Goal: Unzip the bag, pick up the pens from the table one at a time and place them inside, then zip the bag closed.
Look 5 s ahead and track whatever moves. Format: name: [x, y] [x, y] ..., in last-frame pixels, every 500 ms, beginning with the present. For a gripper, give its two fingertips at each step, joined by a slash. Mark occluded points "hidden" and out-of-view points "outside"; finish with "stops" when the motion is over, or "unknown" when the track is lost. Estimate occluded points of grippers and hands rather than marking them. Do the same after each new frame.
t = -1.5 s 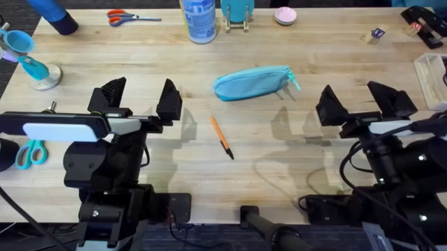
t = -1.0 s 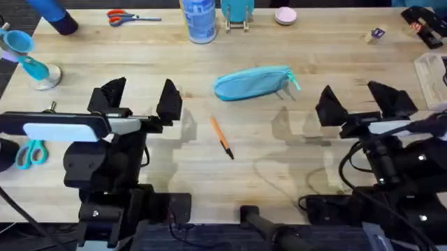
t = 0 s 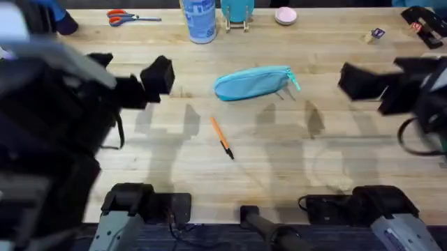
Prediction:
robot's left gripper: [112, 55]/[157, 56] [122, 28]/[167, 30] [162, 22]/[197, 48] [180, 21]/[207, 60] [183, 20]/[208, 61] [191, 42]/[210, 76] [202, 56]/[212, 88] [210, 61]/[217, 89] [228, 71]/[232, 98] [230, 78]/[232, 92] [230, 84]/[230, 84]
robot's right gripper: [350, 63]/[396, 59] [351, 32]/[396, 32] [344, 35]/[387, 35] stops

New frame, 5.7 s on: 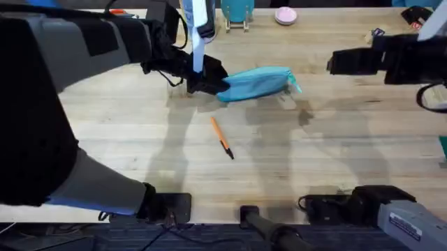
robot's right gripper: [332, 64]/[369, 65] [326, 71]/[361, 76] [326, 67]/[362, 71] [313, 72]/[345, 77] [292, 77]/[319, 81] [280, 76]/[306, 78] [278, 79]/[296, 80] [286, 79]/[286, 79] [285, 79]/[285, 79] [283, 63]/[283, 63] [266, 70]/[266, 70]

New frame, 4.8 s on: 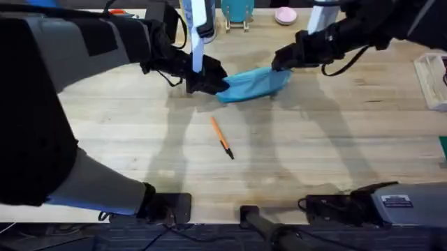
light blue zippered pencil bag: [253, 84] [253, 87] [252, 94] stops
robot's left gripper: [230, 84]/[230, 84] [230, 84]/[230, 84] [227, 83]/[227, 83] [227, 83]/[227, 84] [228, 83]/[228, 84] [228, 84]/[228, 84] [228, 74]/[231, 96] [223, 68]/[228, 100] [208, 73]/[219, 113] [201, 62]/[220, 102] [201, 62]/[220, 101]
robot's right gripper: [275, 66]/[275, 66] [252, 75]/[252, 75] [234, 79]/[234, 79] [224, 81]/[224, 81] [208, 81]/[233, 70] [233, 64]/[259, 59] [239, 57]/[267, 51] [246, 64]/[275, 57] [256, 53]/[289, 45] [256, 53]/[289, 45] [273, 58]/[273, 58]

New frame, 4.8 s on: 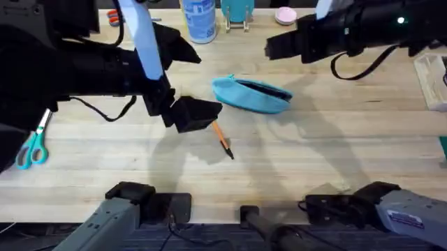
robot's left gripper: [201, 62]/[220, 101] [201, 63]/[220, 102] [201, 63]/[220, 102] [201, 63]/[220, 102] [201, 63]/[220, 102] [201, 63]/[220, 102] [201, 63]/[220, 102] [200, 63]/[220, 102] [201, 63]/[220, 102] [200, 62]/[220, 101] [197, 72]/[215, 111]
robot's right gripper: [268, 51]/[278, 48] [271, 60]/[271, 60] [271, 71]/[271, 71] [271, 82]/[271, 82] [265, 90]/[265, 90] [261, 100]/[261, 100] [259, 113]/[263, 86] [256, 107]/[263, 81] [269, 61]/[293, 32] [274, 57]/[307, 37] [259, 63]/[292, 48]

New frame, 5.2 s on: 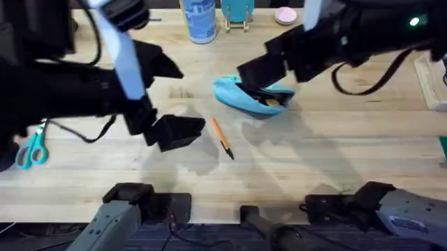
orange pen with black cap: [222, 138] [222, 138] [222, 138] [222, 138] [222, 138] [222, 138] [223, 137] [210, 118] [227, 81] [257, 47] [269, 39]
robot's left gripper: [184, 77]/[204, 117] [153, 80]/[176, 118] [133, 76]/[159, 113] [133, 77]/[158, 113] [134, 78]/[159, 114] [134, 78]/[159, 114] [134, 78]/[159, 114] [134, 78]/[159, 114] [139, 71]/[165, 108] [165, 73]/[183, 115] [194, 78]/[202, 126]
robot's right gripper: [246, 73]/[281, 57] [223, 96]/[263, 77] [214, 113]/[253, 96] [212, 136]/[245, 122] [211, 142]/[239, 129] [221, 135]/[232, 130] [226, 131]/[227, 131] [208, 111]/[208, 111] [226, 76]/[226, 76] [256, 44]/[256, 44] [267, 34]/[267, 34]

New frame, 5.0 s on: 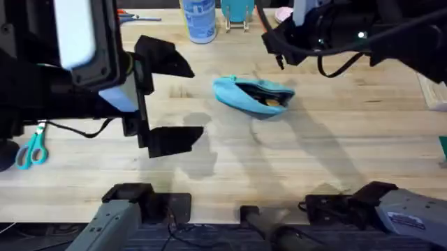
orange pen with black cap: [269, 39] [275, 52] [276, 64] [273, 77] [268, 86] [260, 92] [257, 94] [256, 96] stops
robot's left gripper: [194, 78]/[202, 126] [199, 78]/[206, 127] [199, 78]/[206, 127] [199, 78]/[206, 127] [199, 78]/[206, 127] [199, 78]/[206, 127] [199, 78]/[206, 127] [199, 78]/[206, 127] [199, 78]/[206, 127] [199, 78]/[206, 127] [198, 69]/[206, 118]
robot's right gripper: [267, 34]/[267, 34] [270, 50]/[270, 50] [275, 67]/[275, 67] [276, 82]/[276, 82] [270, 88]/[270, 88] [265, 95]/[265, 95] [257, 94]/[257, 94] [255, 109]/[257, 79] [253, 104]/[258, 74] [249, 84]/[269, 59] [250, 78]/[280, 65]

